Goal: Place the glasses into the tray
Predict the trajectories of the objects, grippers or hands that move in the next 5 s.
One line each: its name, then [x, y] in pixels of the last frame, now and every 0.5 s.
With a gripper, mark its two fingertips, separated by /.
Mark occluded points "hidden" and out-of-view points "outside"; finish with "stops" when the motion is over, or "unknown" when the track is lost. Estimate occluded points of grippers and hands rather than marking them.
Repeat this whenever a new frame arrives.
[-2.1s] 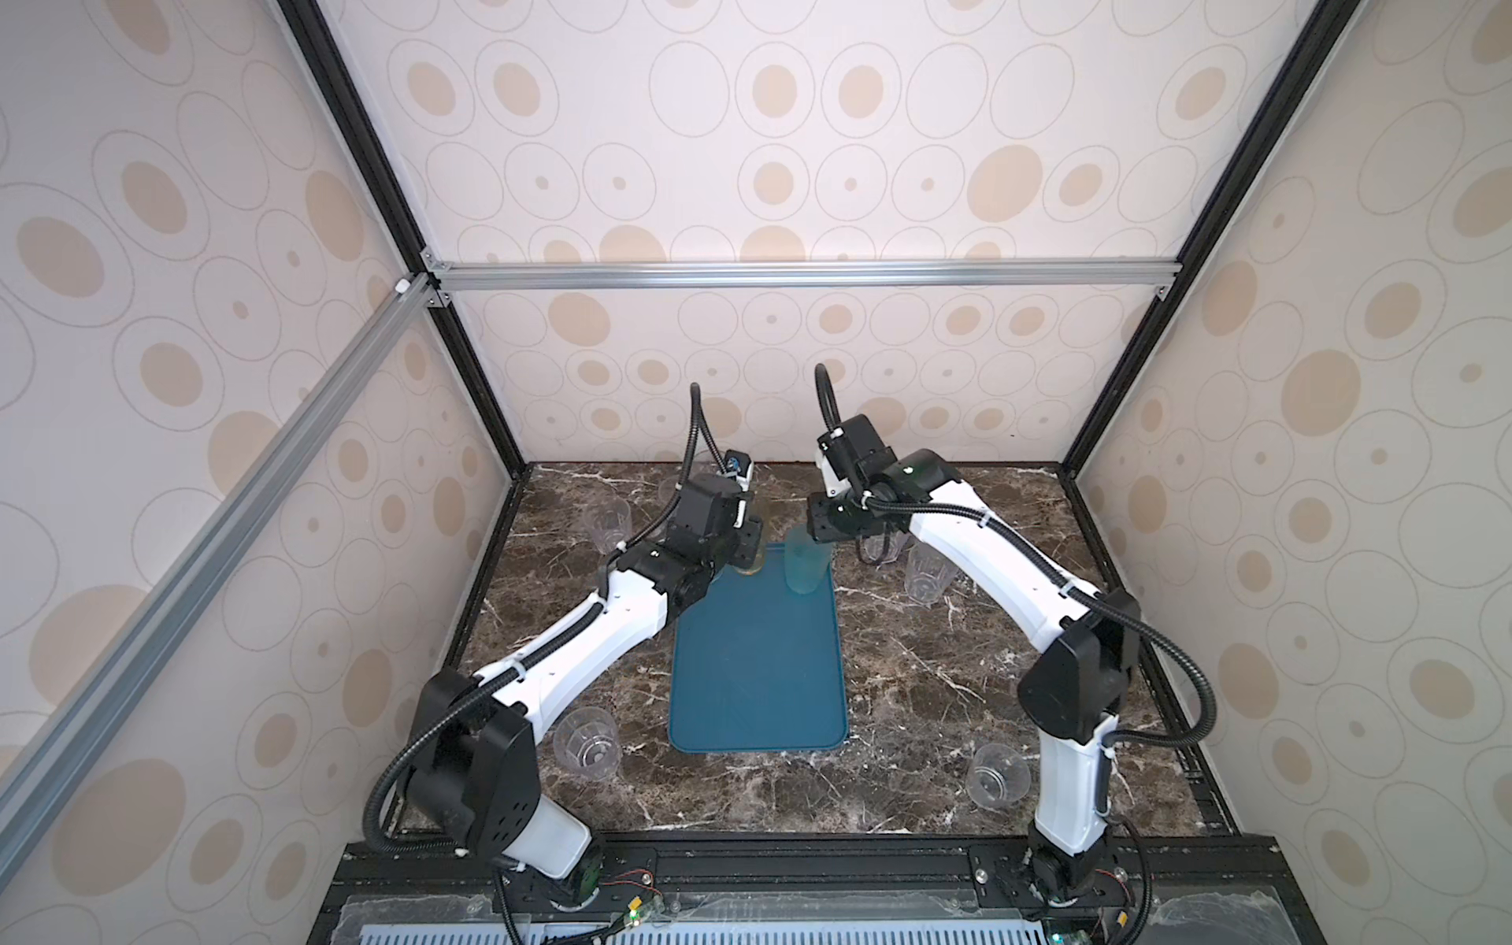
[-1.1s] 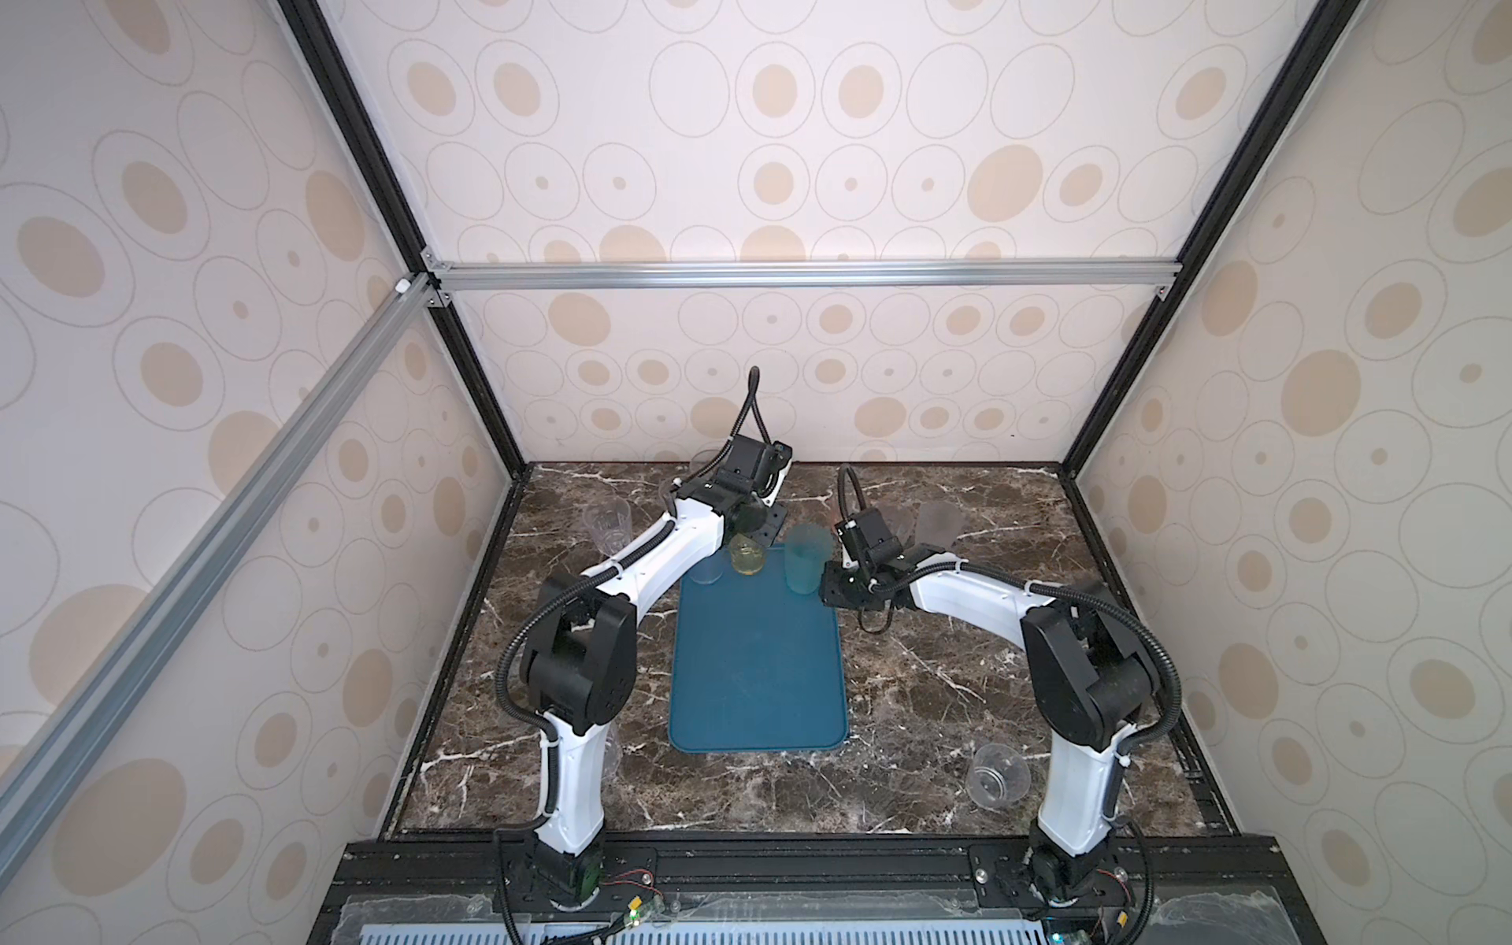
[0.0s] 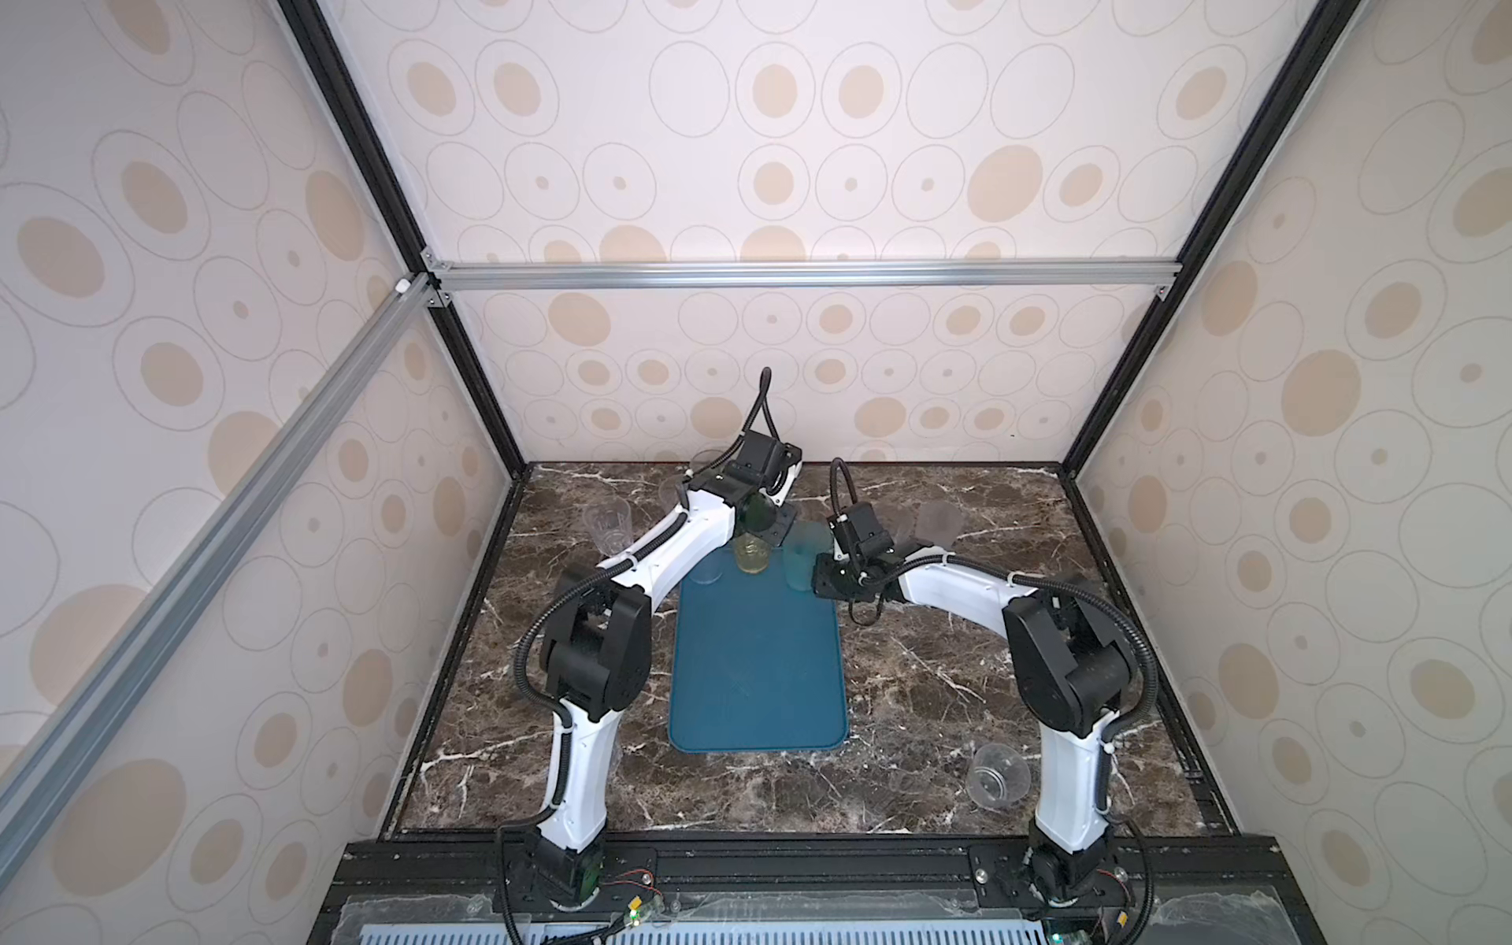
left gripper: [761, 529]/[782, 541] [761, 529]/[782, 541] [761, 526]/[782, 538] [759, 520]/[781, 532] [736, 519]/[757, 528] [696, 547]/[716, 554] [655, 592]/[674, 599] [673, 608]/[687, 622] [685, 599]/[698, 613] [693, 582]/[705, 599] [695, 574]/[706, 593]
right gripper: [817, 572]/[815, 593] [813, 566]/[811, 587] [811, 561]/[809, 583] [810, 557]/[808, 578] [817, 548]/[816, 569] [835, 552]/[834, 573] [856, 566]/[854, 587] [847, 569]/[845, 591] stops

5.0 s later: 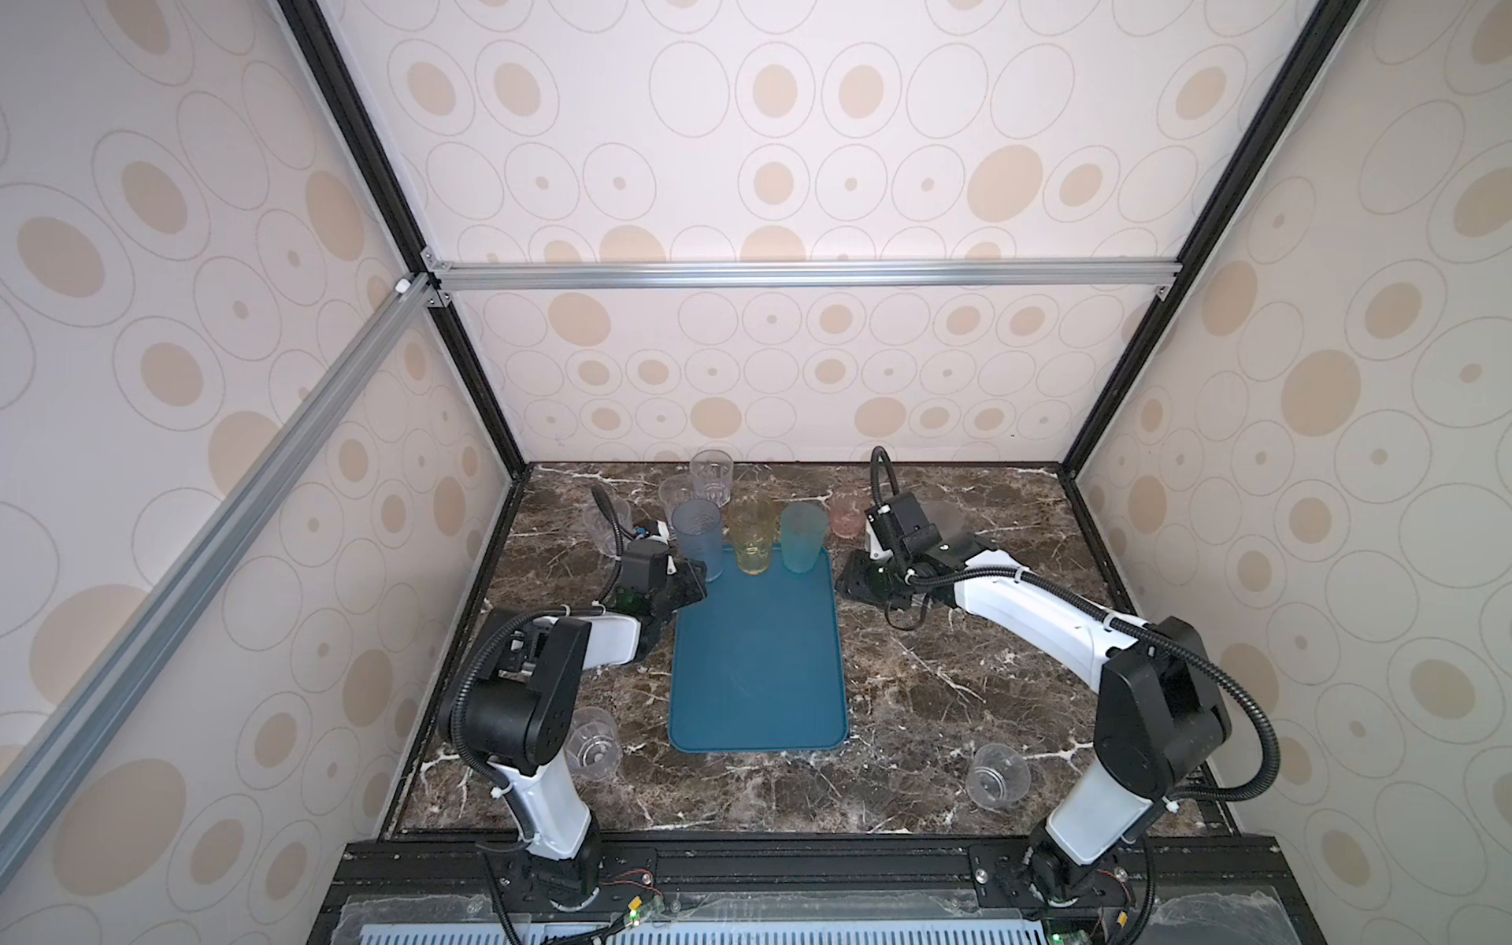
left gripper: [695, 574]/[706, 593] [695, 571]/[706, 590] [694, 566]/[705, 585] [687, 567]/[700, 584] [680, 575]/[695, 591] [680, 576]/[695, 593] [680, 576]/[695, 593] [679, 577]/[694, 593] [680, 575]/[695, 590] [701, 555]/[718, 565] [712, 543]/[731, 550]
right gripper: [841, 569]/[839, 591] [841, 569]/[839, 591] [840, 568]/[838, 589] [834, 552]/[832, 572] [827, 538]/[825, 558] [820, 536]/[817, 556] [811, 534]/[809, 553] [809, 529]/[807, 550] [822, 511]/[820, 530] [807, 513]/[808, 532] [800, 515]/[803, 534]

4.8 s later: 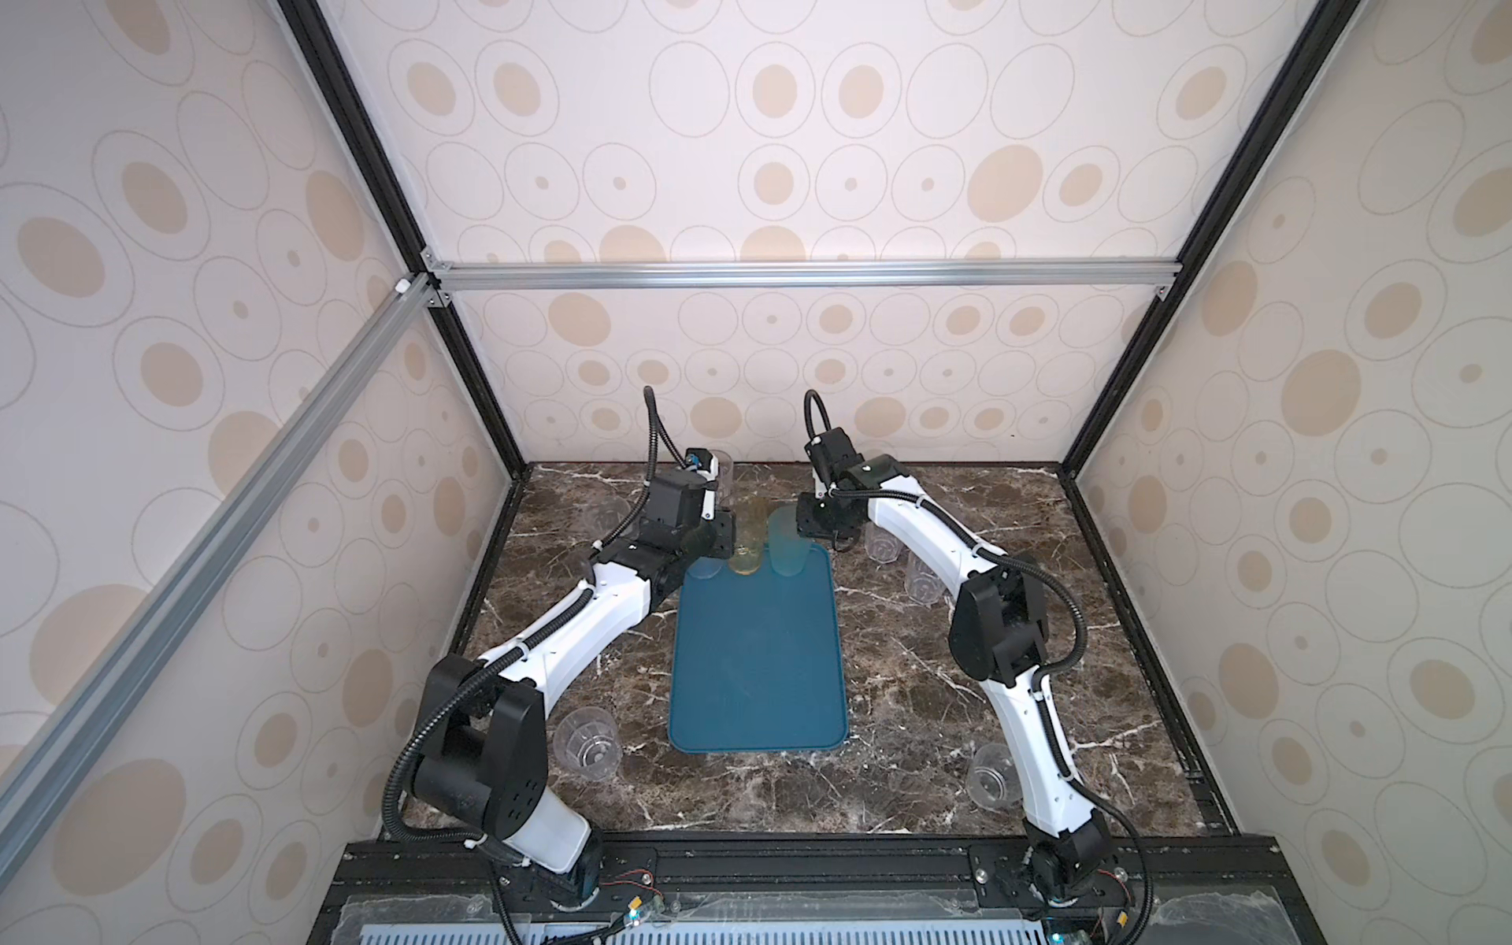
left gripper: [714, 543]/[732, 550] [709, 543]/[728, 550] [704, 546]/[723, 553] [744, 560]/[763, 567] [782, 598]/[801, 610] [782, 600]/[801, 612] [770, 597]/[789, 607] [758, 593]/[777, 602] [746, 596]/[765, 605] [743, 603]/[761, 613] [740, 609]/[759, 618]
right gripper: [798, 515]/[801, 534] [803, 515]/[806, 534] [803, 503]/[806, 522] [921, 510]/[921, 529] [959, 532]/[957, 553] [947, 543]/[945, 565] [938, 529]/[937, 549] [929, 515]/[929, 534] [891, 498]/[891, 517] [865, 489]/[867, 505] [854, 490]/[859, 507]

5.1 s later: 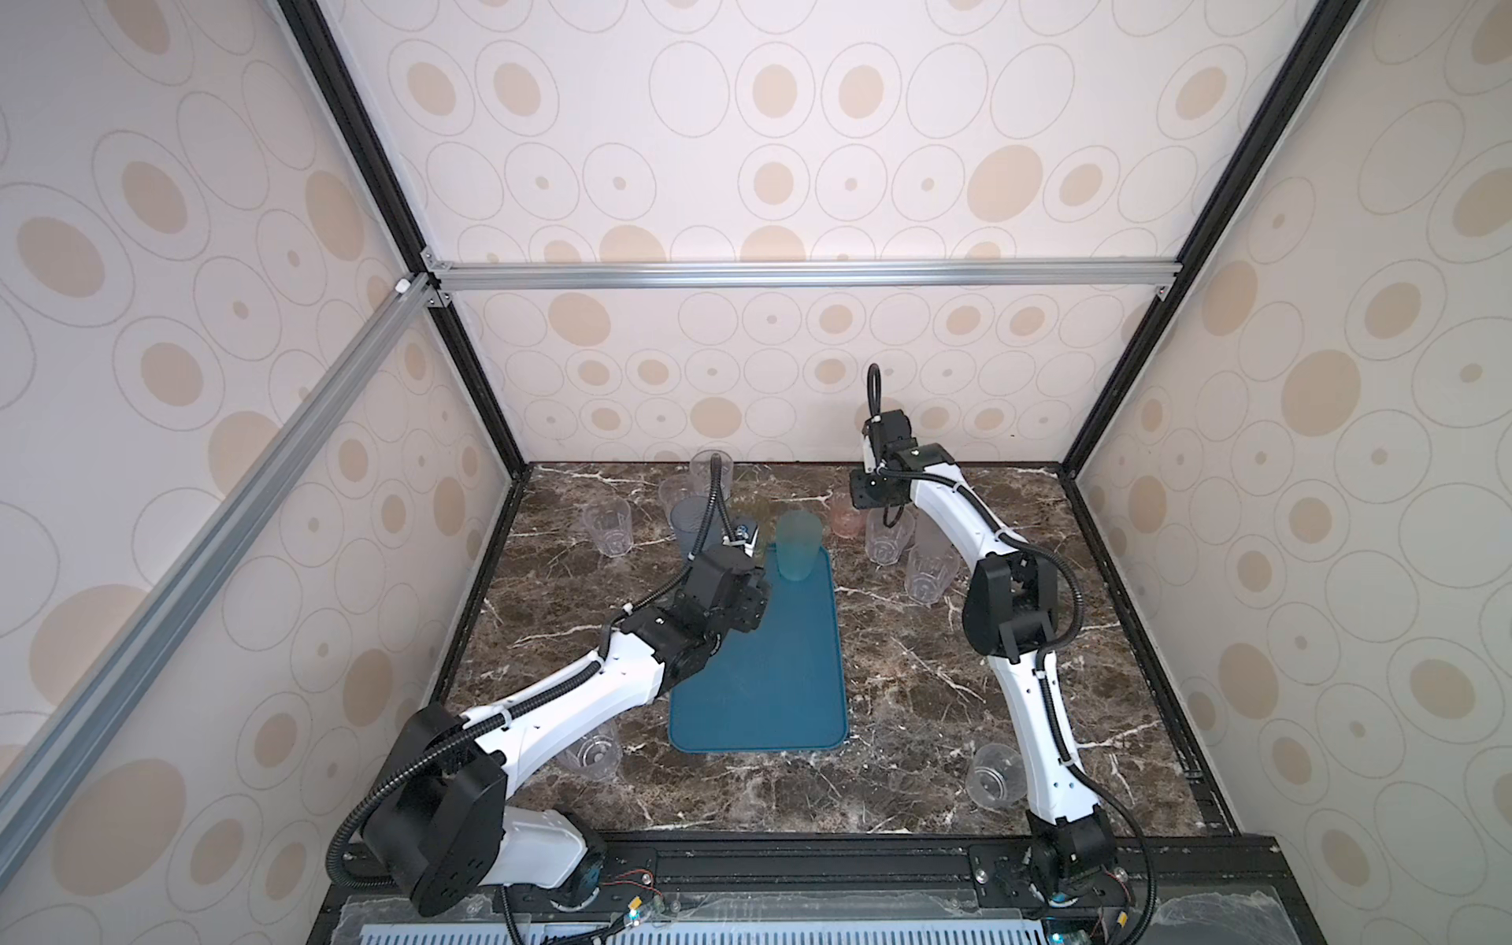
small pink glass: [846, 513] [846, 513] [841, 501] [850, 480] [820, 555] [738, 610] [710, 601] [704, 595] [704, 595] [704, 595] hidden
left gripper: [740, 610]/[758, 619] [740, 610]/[758, 619] [733, 608]/[752, 617] [699, 586]/[718, 593] [645, 585]/[664, 592] [637, 602]/[656, 607] [636, 610]/[655, 614] [638, 610]/[657, 614] [638, 610]/[657, 614] [670, 599]/[689, 605] [749, 598]/[768, 607]
right gripper: [853, 491]/[858, 508] [853, 496]/[858, 508] [849, 487]/[854, 500] [865, 468]/[869, 482] [827, 543]/[833, 557] [737, 596]/[744, 608] [707, 589]/[714, 601] [699, 584]/[706, 595] [697, 586]/[714, 598] [768, 574]/[776, 589] [886, 555]/[884, 574]

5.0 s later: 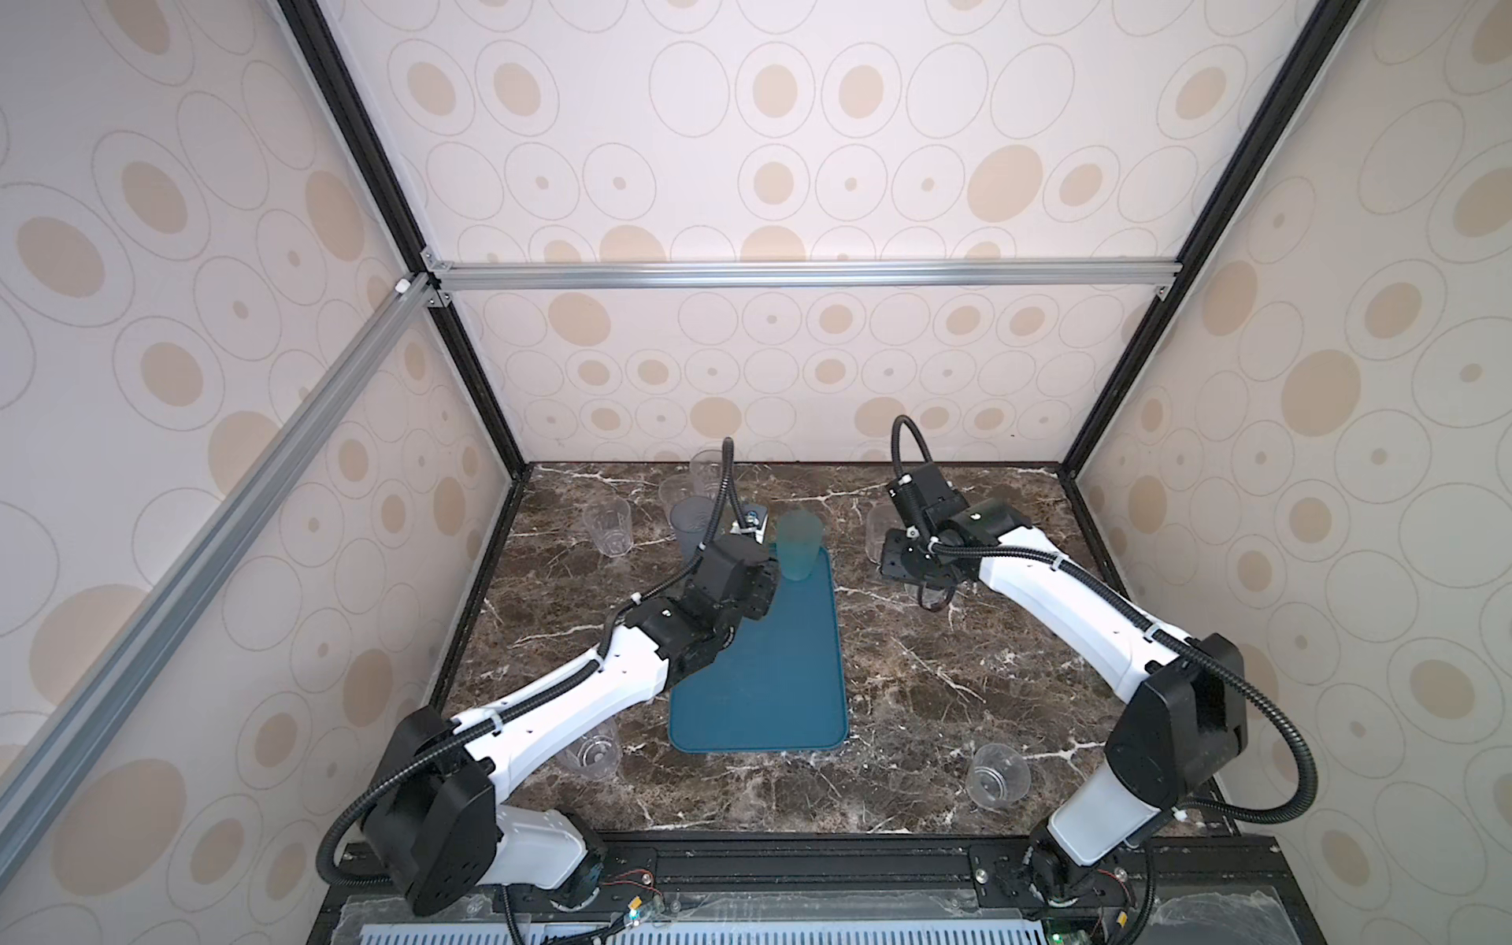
left gripper: [749, 598]/[768, 607] [784, 612]/[803, 624] [796, 617]/[815, 628] [795, 616]/[814, 627] [787, 612]/[806, 624] [761, 605]/[780, 616] [688, 578]/[707, 585] [661, 584]/[680, 592] stops
right gripper: [886, 555]/[884, 574] [927, 554]/[924, 573] [940, 555]/[936, 574] [941, 557]/[938, 574] [942, 554]/[939, 574] [939, 540]/[935, 560] [945, 498]/[940, 516] [942, 504]/[939, 523] stops

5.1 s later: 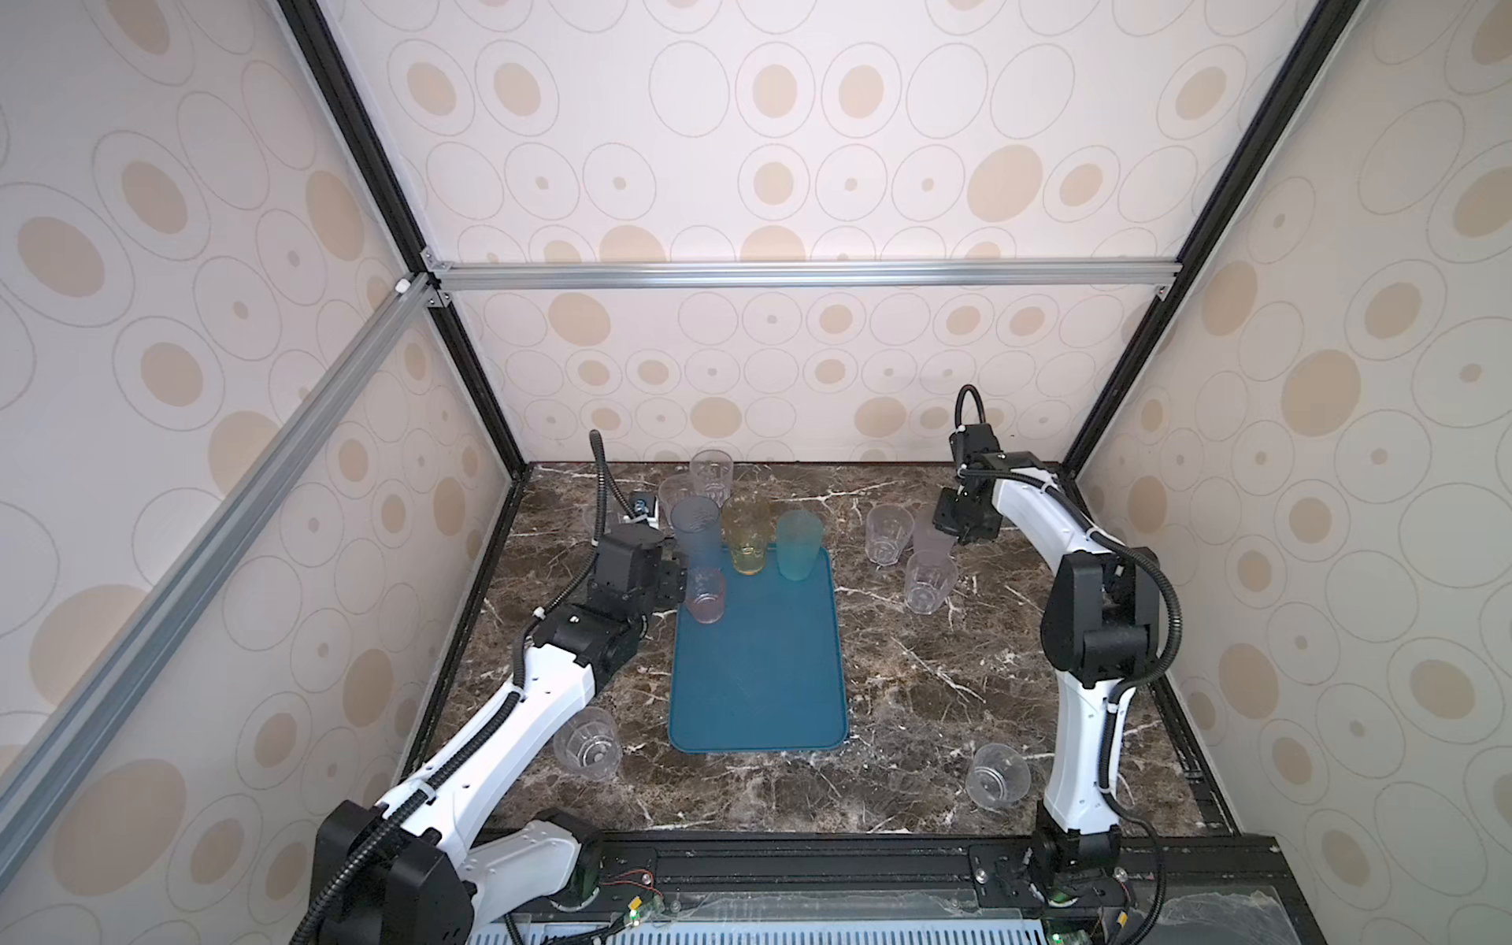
frosted white tumbler: [931, 550] [933, 555] [938, 534] [930, 522] [869, 545] [808, 568] [758, 587] stops
left gripper: [661, 588]/[680, 595] [664, 588]/[683, 595] [665, 590]/[684, 597] [666, 592]/[685, 599] [666, 597]/[685, 604] [666, 603]/[685, 610] [666, 607]/[685, 614] [666, 607]/[685, 614] [667, 606]/[686, 613] [695, 602]/[714, 610] [735, 598]/[754, 607]
right gripper: [938, 510]/[936, 529] [938, 513]/[938, 529] [943, 509]/[942, 524] [935, 510]/[933, 524] [871, 533]/[872, 547] [807, 556]/[812, 570] [755, 574]/[762, 588] [751, 573]/[758, 588] [748, 568]/[758, 585] [803, 550]/[810, 567] [888, 524]/[888, 543]

